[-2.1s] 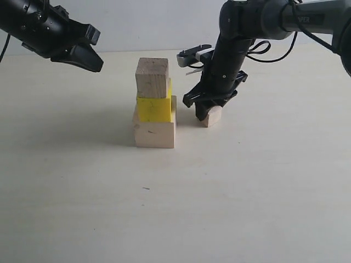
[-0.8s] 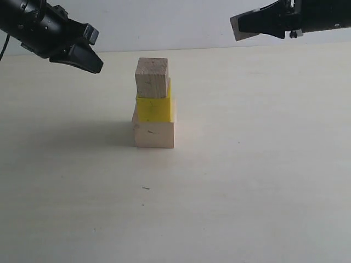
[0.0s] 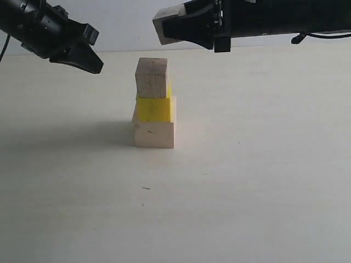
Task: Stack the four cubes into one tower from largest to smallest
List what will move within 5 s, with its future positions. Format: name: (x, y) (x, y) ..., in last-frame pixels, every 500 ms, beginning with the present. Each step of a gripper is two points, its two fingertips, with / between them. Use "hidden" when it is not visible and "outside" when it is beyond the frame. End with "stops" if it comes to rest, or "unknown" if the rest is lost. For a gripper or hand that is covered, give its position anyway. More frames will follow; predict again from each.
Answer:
small wooden cube: (170, 25) (164, 37) (160, 47) (145, 48) (143, 48) (144, 50) (146, 52) (146, 53) (147, 53) stops
robot's right gripper: (161, 31)/(167, 19) (154, 41)/(162, 29) (150, 51)/(157, 39) (136, 51)/(143, 38) (134, 52)/(140, 39) (135, 53)/(142, 41) (136, 53)/(143, 41) (138, 60)/(144, 48) (138, 60)/(143, 47) (138, 61)/(143, 48) (139, 71)/(146, 54)

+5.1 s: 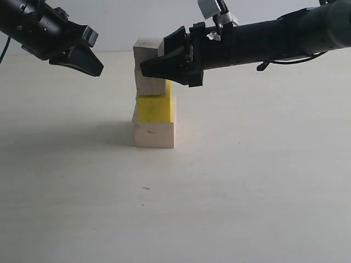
robot's left gripper: (100, 72)/(101, 72) (100, 72)/(101, 72) (100, 72)/(101, 72) (100, 72)/(101, 72) (103, 71)/(104, 71) (115, 63)/(115, 63) stops
robot's right gripper: (139, 71)/(146, 54) (140, 70)/(147, 53) (140, 61)/(147, 42) (151, 28)/(162, 18) (170, 29)/(170, 29) (173, 47)/(174, 47) (169, 47)/(169, 47) (168, 47)/(168, 47) (167, 45)/(168, 45) (167, 54)/(167, 54) (160, 55)/(160, 55)

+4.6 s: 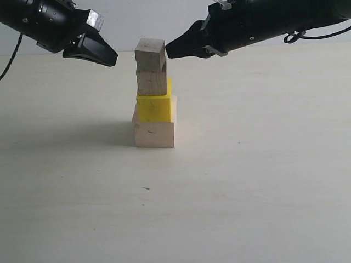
robot's left gripper: (116, 62)/(116, 62) (119, 61)/(119, 61) (134, 54)/(134, 54) (135, 60)/(135, 60) (134, 60)/(135, 60) (135, 57)/(135, 57) (136, 57)/(136, 57) (136, 58)/(137, 58) (137, 60)/(137, 60) (136, 59)/(137, 59) (130, 61)/(130, 61)
robot's right gripper: (166, 52)/(166, 52) (160, 55)/(161, 55) (171, 46)/(171, 46) (169, 47)/(169, 47) (166, 51)/(167, 51) (160, 57)/(160, 57) (164, 59)/(164, 59) (166, 57)/(166, 57) (166, 54)/(166, 54) (169, 55)/(169, 55) (176, 60)/(176, 60)

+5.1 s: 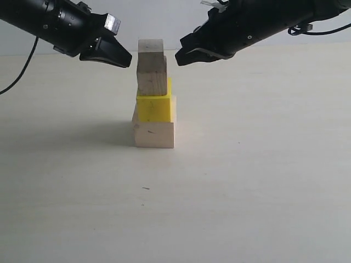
robot's left gripper: (130, 63)/(130, 63) (125, 63)/(125, 63) (124, 60)/(124, 59) (127, 56)/(127, 56) (127, 56)/(128, 56) (128, 55)/(129, 55) stops
robot's right gripper: (177, 61)/(177, 61) (194, 73)/(194, 73) (180, 83)/(180, 83) (166, 72)/(166, 72) (155, 76)/(155, 76) (156, 73)/(156, 73) (151, 75)/(152, 75) (152, 74)/(152, 74) (151, 72)/(151, 72) (151, 69)/(151, 69) (150, 67)/(150, 67)

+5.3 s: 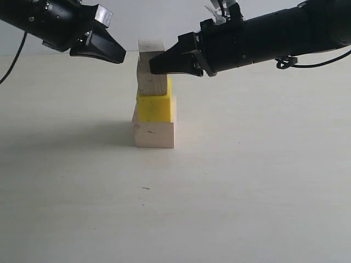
robot's left gripper: (125, 58)/(125, 58) (144, 83)/(145, 83) (151, 83)/(151, 83) (149, 77)/(149, 77) (148, 73)/(148, 73) (147, 71)/(148, 71) (147, 68)/(147, 68) (147, 69)/(147, 69) (114, 52)/(114, 53) (89, 70)/(89, 70) (110, 120)/(110, 120)
robot's right gripper: (148, 67)/(149, 67) (156, 81)/(156, 81) (170, 80)/(170, 80) (172, 79)/(172, 79) (172, 79)/(172, 79) (172, 79)/(172, 79) (172, 79)/(172, 79) (174, 76)/(174, 76) (224, 47)/(224, 47) (227, 42)/(227, 42) (225, 53)/(225, 53)

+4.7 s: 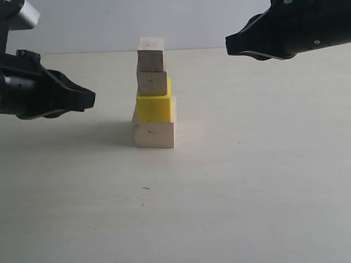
robot's left gripper: (94, 98)/(95, 98) (126, 134)/(127, 134) (143, 134)/(143, 134) (144, 135)/(144, 135) (148, 128)/(148, 128) (150, 128)/(150, 128) (153, 122)/(153, 122) (156, 120)/(156, 120) (144, 121)/(144, 121) (142, 118)/(143, 118) (142, 117)/(142, 117)
robot's right gripper: (226, 48)/(226, 48) (225, 54)/(225, 54) (223, 58)/(223, 58) (229, 47)/(229, 47) (238, 33)/(238, 33) (238, 33)/(238, 33) (238, 33)/(238, 33) (220, 81)/(221, 81) (187, 97)/(187, 97) (179, 94)/(179, 94) (174, 98)/(174, 98)

